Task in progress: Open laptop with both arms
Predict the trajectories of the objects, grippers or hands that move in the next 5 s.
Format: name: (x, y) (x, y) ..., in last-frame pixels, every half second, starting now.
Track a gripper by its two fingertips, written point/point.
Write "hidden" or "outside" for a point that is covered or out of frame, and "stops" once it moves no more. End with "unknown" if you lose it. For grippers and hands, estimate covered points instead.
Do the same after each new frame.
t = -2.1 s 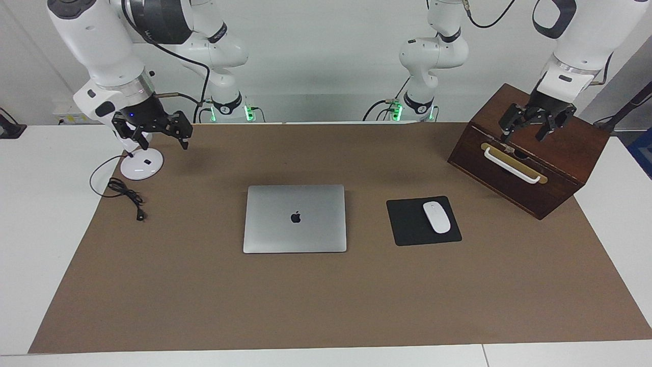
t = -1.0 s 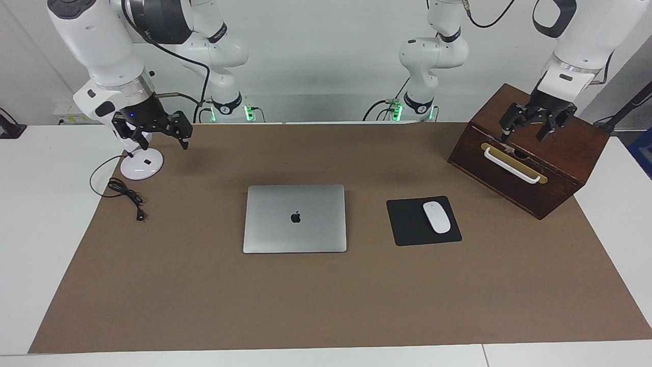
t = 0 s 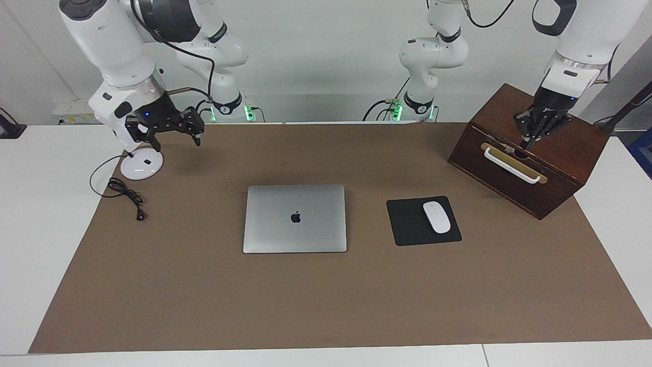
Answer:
robot's left gripper: (526, 147)/(526, 147) (521, 154)/(521, 154) (474, 165)/(474, 165) (424, 166)/(424, 166) (395, 161)/(395, 161) (379, 165)/(379, 165) (360, 173)/(360, 173) (346, 168)/(347, 168) (341, 170)/(342, 170) (336, 176)/(337, 177) (334, 186)/(334, 186)
robot's right gripper: (160, 149)/(197, 144) (181, 151)/(216, 144) (196, 150)/(229, 143) (219, 158)/(249, 148) (237, 166)/(264, 155) (254, 172)/(276, 160) (259, 176)/(277, 164) (264, 182)/(282, 170) (267, 186)/(284, 174) (268, 188)/(283, 176) (270, 191)/(285, 179)

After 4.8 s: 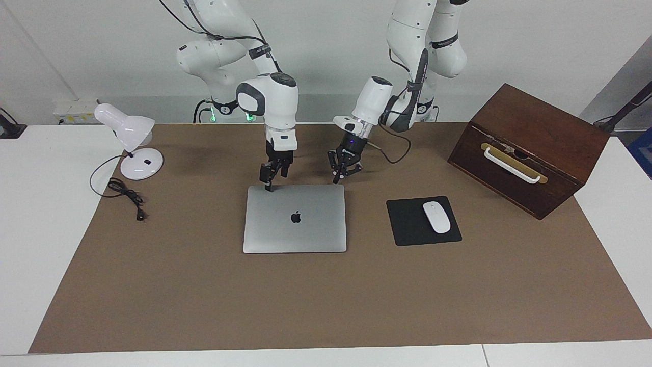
robot's left gripper: (334, 184)/(334, 184) (334, 189)/(334, 189) (335, 196)/(335, 196) stops
robot's right gripper: (269, 190)/(284, 178) (271, 192)/(286, 179) (271, 192)/(286, 179) (269, 194)/(284, 182) (269, 198)/(284, 185) (267, 203)/(282, 191) (266, 205)/(282, 193) (259, 210)/(277, 198) (239, 215)/(260, 201) (223, 225)/(249, 210) (216, 236)/(245, 220)

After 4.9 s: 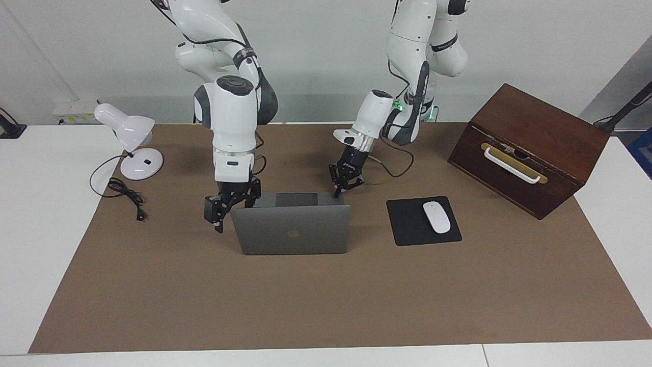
robot's left gripper: (336, 198)/(336, 198) (336, 198)/(336, 198) (336, 198)/(336, 198) (337, 200)/(337, 200) (340, 197)/(340, 197) (347, 195)/(347, 195) (354, 190)/(354, 190) (372, 179)/(372, 179) (415, 152)/(416, 152) (465, 134)/(465, 134) (510, 122)/(510, 122)
robot's right gripper: (218, 233)/(246, 218) (209, 243)/(240, 227) (205, 249)/(238, 233) (209, 240)/(242, 223) (200, 203)/(234, 188) (191, 171)/(227, 162) (178, 160)/(214, 154) (177, 153)/(212, 147) (173, 148)/(208, 143) (163, 149)/(199, 145) (166, 143)/(202, 140)

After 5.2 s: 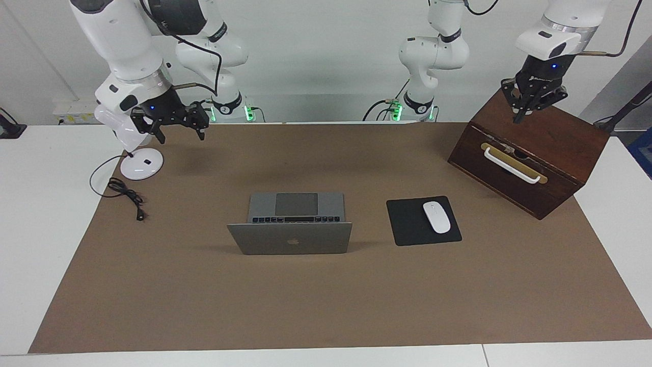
robot's left gripper: (516, 121)/(517, 121) (527, 117)/(527, 118) (525, 115)/(534, 116) (518, 108)/(558, 112) (515, 108)/(556, 113) (512, 108)/(553, 113) (518, 109)/(559, 112) (514, 118)/(554, 120) (514, 120)/(552, 119) (513, 124)/(549, 121) (513, 127)/(548, 124)

